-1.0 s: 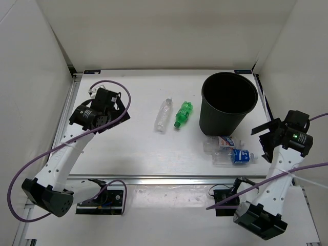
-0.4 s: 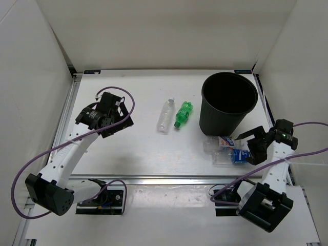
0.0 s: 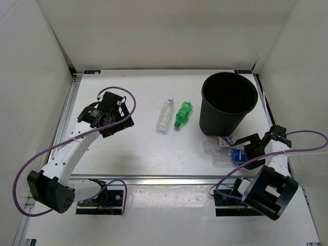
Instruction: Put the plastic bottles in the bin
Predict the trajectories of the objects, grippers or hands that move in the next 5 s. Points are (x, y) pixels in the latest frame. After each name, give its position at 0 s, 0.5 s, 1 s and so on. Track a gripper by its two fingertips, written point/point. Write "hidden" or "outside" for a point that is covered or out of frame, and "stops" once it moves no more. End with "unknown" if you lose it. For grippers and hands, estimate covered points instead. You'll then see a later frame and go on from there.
clear bottle with blue label: (234, 157) (233, 158) (243, 138) (251, 97) (216, 105) (223, 117) (223, 117) (223, 117) (223, 117) hidden hidden
clear unlabelled bottle: (165, 116) (165, 116) (166, 116) (164, 116) (166, 116) (165, 116) (164, 115) (160, 111) (195, 32) (228, 100) (228, 103)
robot's left gripper: (113, 133)/(131, 125) (113, 133)/(131, 125) (113, 133)/(131, 125) (118, 132)/(136, 125) (125, 126)/(143, 119) (148, 99)/(165, 94) (154, 109)/(170, 107) (156, 108)/(165, 106) (201, 31)/(210, 28) (216, 68)/(231, 69) (127, 62)/(145, 59)
robot's right gripper: (233, 146)/(240, 164) (233, 152)/(238, 164) (247, 128)/(252, 141) (257, 76)/(265, 87) (260, 84)/(271, 102) (251, 105)/(259, 124) (251, 103)/(259, 122) (252, 101)/(262, 119) (250, 105)/(259, 123) (252, 107)/(264, 125) (253, 122)/(258, 143)

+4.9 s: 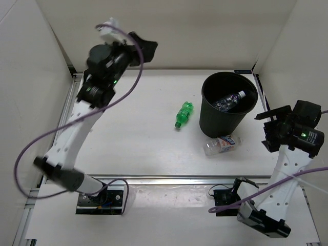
clear bottle with white, blue and orange label: (222, 145) (222, 145) (222, 145) (221, 146) (236, 122) (243, 98) (221, 89) (215, 94) (214, 94) stops
green bottle: (184, 114) (184, 114) (184, 114) (184, 114) (184, 114) (184, 114) (184, 114) (184, 115) (182, 113) (176, 68) (216, 88)
robot's left gripper: (139, 46)/(157, 43) (120, 94)/(137, 89) (121, 110)/(138, 104) (124, 115)/(141, 110) (124, 117)/(141, 112) (127, 118)/(144, 113) (150, 104)/(167, 101) (175, 113)/(188, 112) (176, 116)/(185, 115) (164, 89)/(174, 88) (219, 70)/(231, 74)
robot's right gripper: (256, 119)/(263, 140) (239, 133)/(240, 152) (232, 136)/(235, 153) (226, 136)/(229, 151) (231, 140)/(235, 154) (264, 71)/(269, 87) (241, 69)/(254, 84) (259, 85)/(273, 101) (260, 97)/(277, 113) (257, 103)/(273, 119) (260, 101)/(276, 117)

